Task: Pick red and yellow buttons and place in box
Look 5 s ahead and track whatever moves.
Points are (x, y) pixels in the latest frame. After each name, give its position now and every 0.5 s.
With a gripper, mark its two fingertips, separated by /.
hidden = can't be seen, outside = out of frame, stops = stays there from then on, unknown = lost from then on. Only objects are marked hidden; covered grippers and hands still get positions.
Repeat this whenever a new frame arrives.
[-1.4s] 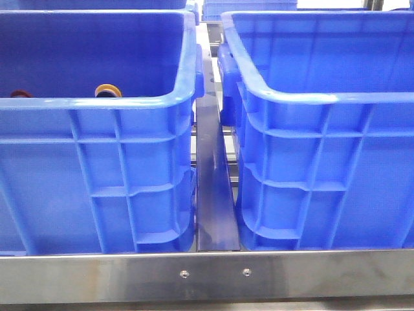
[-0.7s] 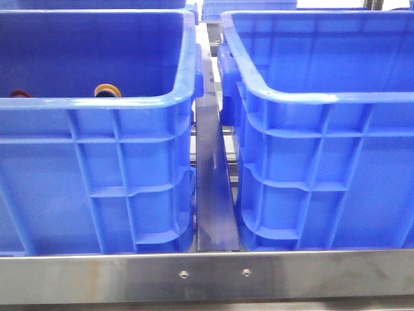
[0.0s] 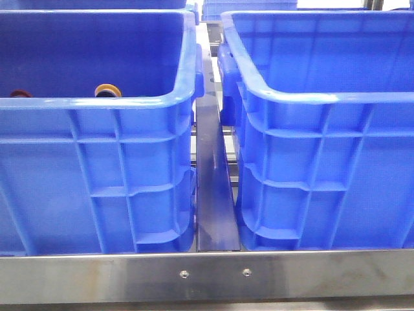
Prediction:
red push button: (21, 102) (21, 102) (21, 102) hidden (19, 97) (52, 80) (107, 52) (162, 25) (184, 14) stops
left gripper: outside outside (0, 104)/(15, 95) (0, 115)/(21, 109) (0, 118)/(19, 114) (36, 100)/(52, 94) (95, 75)/(112, 64) (155, 50)/(172, 34) (179, 40)/(196, 22) stops

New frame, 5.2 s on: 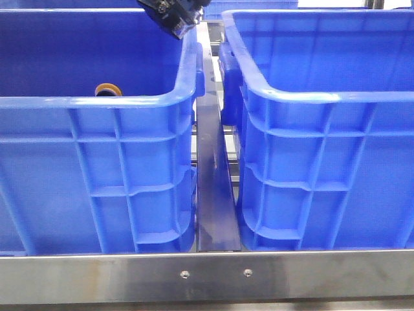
red push button: (184, 14) (190, 12) (196, 10) (201, 8) (322, 11) (347, 47) (336, 78) (337, 93) stops
left gripper: (179, 40)/(196, 22) (171, 32)/(201, 17) (164, 25)/(207, 12) (157, 18)/(212, 6) (156, 23)/(212, 11) (155, 23)/(211, 12) (155, 23)/(211, 12) (155, 23)/(211, 12) (155, 23)/(211, 12) outside (44, 93)/(106, 82)
right gripper: outside outside outside outside outside (339, 24)/(362, 27) (324, 63)/(347, 67) (320, 83)/(347, 86) (322, 68)/(360, 73) (335, 31)/(380, 37) (336, 24)/(382, 30)

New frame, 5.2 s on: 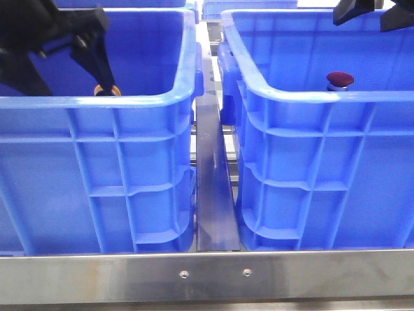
yellow push button: (107, 97) (107, 97) (107, 97) (140, 67) (172, 36) (208, 12) (207, 14) (208, 11) (280, 8) (389, 42) (412, 75)
left gripper: (52, 102)/(111, 91) (63, 123)/(119, 111) (82, 121)/(107, 114) (120, 91)/(142, 82) (158, 61)/(176, 49) (199, 39)/(214, 25) (199, 41)/(214, 27) (200, 38)/(215, 24) (163, 19)/(224, 11) (154, 15)/(226, 8) (154, 15)/(226, 8)
right gripper: (336, 24)/(382, 30) (335, 24)/(381, 30) (333, 24)/(379, 31) outside outside outside (239, 3)/(242, 0) (231, 0)/(234, 0) outside outside (404, 66)/(413, 70)

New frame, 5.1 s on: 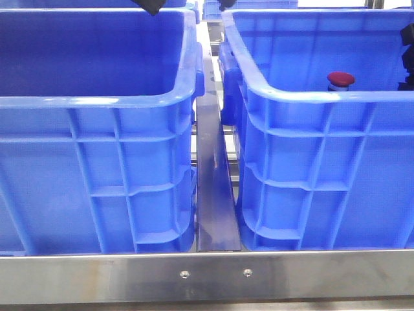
yellow push button: (411, 82) (407, 87) (405, 89) (406, 92) (403, 94) stops
right gripper: (404, 66)/(413, 70) (395, 73)/(413, 77) (391, 76)/(413, 80) (389, 76)/(413, 81) (388, 68)/(413, 73) outside outside outside outside outside outside

